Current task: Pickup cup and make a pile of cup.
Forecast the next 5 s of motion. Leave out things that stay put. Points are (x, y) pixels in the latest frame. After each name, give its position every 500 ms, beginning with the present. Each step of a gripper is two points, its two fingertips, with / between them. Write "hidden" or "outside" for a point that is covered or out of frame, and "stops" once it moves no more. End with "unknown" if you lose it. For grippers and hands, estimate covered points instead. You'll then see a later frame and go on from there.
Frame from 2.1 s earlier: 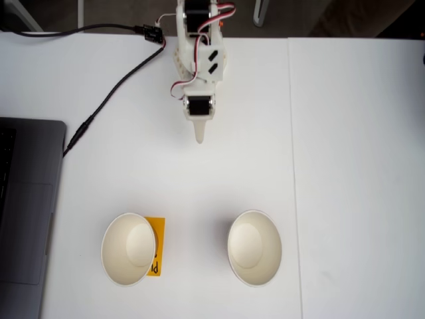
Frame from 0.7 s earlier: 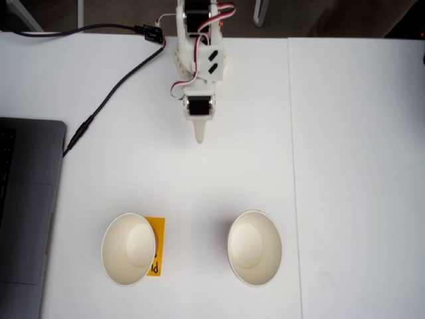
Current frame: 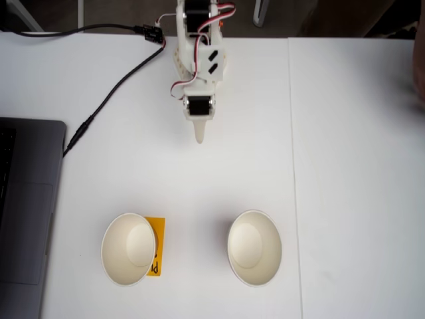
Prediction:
gripper: (200, 142)/(200, 139) (200, 142)/(200, 139) (199, 140)/(199, 137) (200, 152)/(200, 149) (194, 167)/(194, 163) (162, 190)/(163, 185) (131, 217)/(137, 204) (109, 249)/(132, 208) (116, 250)/(136, 208) (124, 244)/(141, 204) (120, 258)/(139, 214)

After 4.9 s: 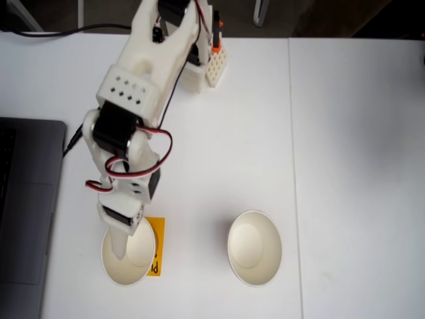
paper cup with yellow note: (129, 249) (129, 249) (129, 249) (129, 249) (129, 249) (129, 248) (130, 247) (125, 254) (137, 259) (209, 243) (266, 220)
gripper: (120, 258)/(138, 215) (124, 257)/(140, 213) (130, 253)/(143, 211) (134, 250)/(145, 210) (129, 262)/(140, 224) (134, 247)/(140, 224) (136, 233)/(138, 228) (130, 242)/(132, 236) (141, 236)/(142, 230) (208, 223)/(208, 217) (257, 199)/(256, 194)

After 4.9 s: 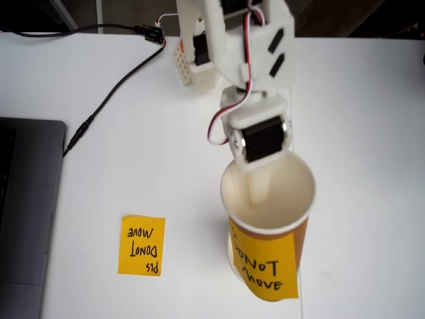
paper cup with yellow note: (268, 223) (260, 205) (281, 209) (279, 214) (273, 218) (271, 221) (266, 224) (262, 224) (261, 223) (260, 225) (262, 228)
gripper: (258, 203)/(257, 197) (251, 186)/(250, 181) (268, 191)/(266, 186) (267, 196)/(265, 190) (262, 198)/(261, 193) (260, 200)/(259, 194) (257, 202)/(256, 196) (253, 202)/(252, 197) (252, 201)/(251, 196) (252, 203)/(251, 198) (254, 206)/(252, 201)

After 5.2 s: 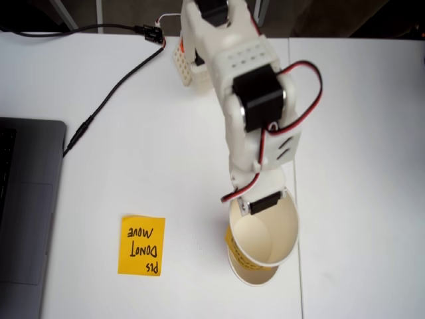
paper cup with yellow note: (263, 229) (265, 241) (258, 247) stops
gripper: (254, 207)/(253, 201) (268, 220)/(262, 201) (272, 236)/(262, 201) (260, 233)/(252, 198) (223, 226)/(220, 191) (201, 197)/(201, 166) (199, 162)/(199, 151) (199, 145)/(199, 141) (199, 142)/(199, 138) stops

